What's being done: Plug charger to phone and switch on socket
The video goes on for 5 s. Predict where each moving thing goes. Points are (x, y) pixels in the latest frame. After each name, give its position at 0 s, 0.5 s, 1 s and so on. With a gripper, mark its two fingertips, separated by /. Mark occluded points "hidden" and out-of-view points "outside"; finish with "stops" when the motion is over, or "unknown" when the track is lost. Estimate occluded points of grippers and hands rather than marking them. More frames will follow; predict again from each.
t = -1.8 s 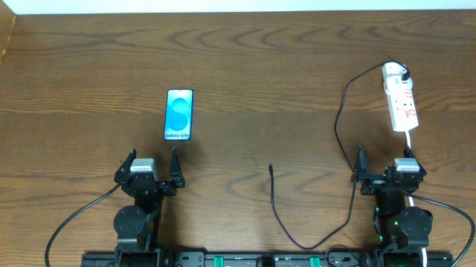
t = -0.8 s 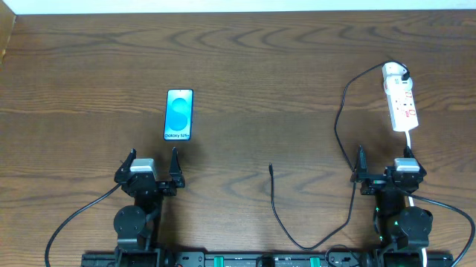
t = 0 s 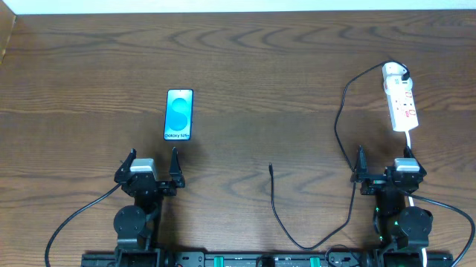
left gripper: (134, 149)/(175, 147) (134, 149)/(175, 147) (134, 149)/(175, 147) (134, 149)/(175, 147) (134, 149)/(175, 147) (134, 149)/(175, 147) (134, 149)/(175, 147) (135, 150)/(175, 148) (137, 144)/(177, 142) (140, 125)/(180, 123) (142, 106)/(182, 105)

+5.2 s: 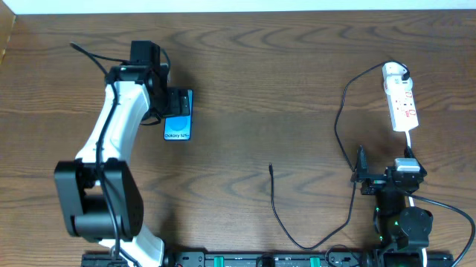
left gripper: (146, 106)/(186, 105) (152, 109)/(192, 108) (144, 86)/(184, 86) (151, 97)/(190, 97) (156, 104)/(195, 104) (157, 106)/(196, 106) (159, 108)/(196, 108) stops

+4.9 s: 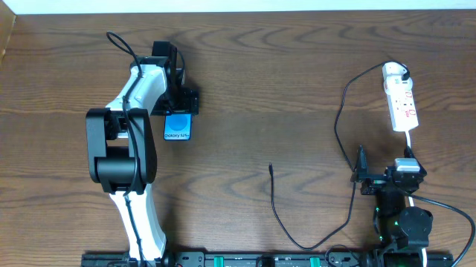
blue-screen smartphone: (178, 114) (178, 115) (177, 115) (177, 115) (177, 115) (176, 115) (175, 107) (210, 99) (232, 88) (236, 84) (236, 83)
left gripper: (160, 109)/(196, 109) (161, 109)/(194, 109) (163, 109)/(193, 109) (163, 109)/(191, 109) (164, 109)/(191, 109) (162, 109)/(190, 109) (161, 100)/(189, 100) (199, 102)/(219, 84) (228, 100)/(234, 68) (234, 99)/(236, 64) (234, 99)/(236, 63)

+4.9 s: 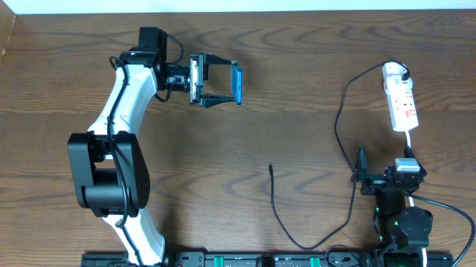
blue-screen smartphone: (236, 83) (236, 83) (236, 83) (236, 83) (236, 83) (236, 84) (233, 86) (221, 90) (215, 93) (229, 88) (229, 88)
left gripper: (234, 99)/(236, 63) (234, 99)/(236, 63) (234, 99)/(236, 63) (234, 99)/(236, 63) (234, 99)/(236, 63) (234, 99)/(236, 64) (231, 102)/(233, 67) (218, 105)/(221, 73) (211, 108)/(215, 77) (224, 102)/(229, 73) (224, 102)/(229, 73)
right gripper: (361, 145)/(407, 146) (362, 145)/(408, 146) (391, 136)/(447, 145) (399, 118)/(458, 128) (345, 48)/(358, 64) (302, 52)/(307, 59) (288, 53)/(289, 56) (280, 58)/(281, 61) (270, 73)/(271, 76) (254, 80)/(256, 83) (246, 88)/(249, 90)

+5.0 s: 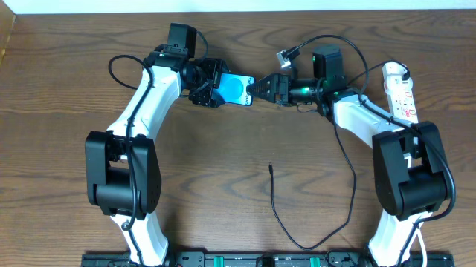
blue-screen smartphone: (229, 88) (231, 90) (234, 91) (237, 91) (239, 92) (240, 93) (240, 96) (259, 82) (272, 48) (265, 36) (253, 40)
left gripper: (224, 102)/(229, 73) (226, 104)/(232, 74) (229, 105)/(235, 75) (233, 106)/(239, 76) (235, 107)/(242, 77) (236, 108)/(243, 77) (234, 102)/(240, 76) (233, 94)/(240, 57) (236, 70)/(243, 29) (236, 51)/(246, 13) (235, 49)/(248, 15)
right gripper: (246, 88)/(249, 90) (242, 90)/(245, 92) (238, 92)/(242, 94) (239, 92)/(242, 94) (240, 92)/(243, 95) (241, 92)/(244, 95) (241, 94)/(244, 97) (262, 81)/(264, 84) (277, 47)/(279, 52) (270, 36)/(271, 40) (256, 38)/(257, 42)

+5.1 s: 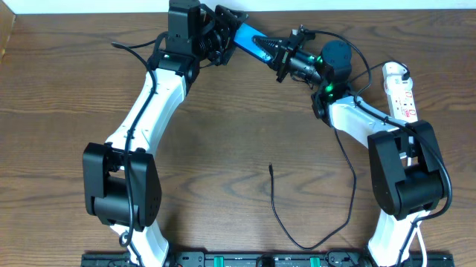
blue-screen smartphone: (251, 41) (249, 41) (241, 39) (218, 35) (196, 39) (192, 45) (191, 47) stops
left gripper: (234, 49)/(248, 16) (231, 46)/(242, 24) (224, 43)/(235, 23) (198, 40)/(211, 20) (176, 45)/(192, 22) (172, 48)/(191, 25) (170, 50)/(191, 27) stops
right gripper: (253, 39)/(254, 43) (251, 39)/(254, 43) (254, 37)/(255, 45) (261, 33)/(261, 51) (274, 31)/(273, 50) (260, 57)/(286, 75) (254, 106)/(296, 114) (253, 163)/(295, 160) (259, 181)/(296, 180) (262, 179)/(287, 179) (264, 178)/(277, 179)

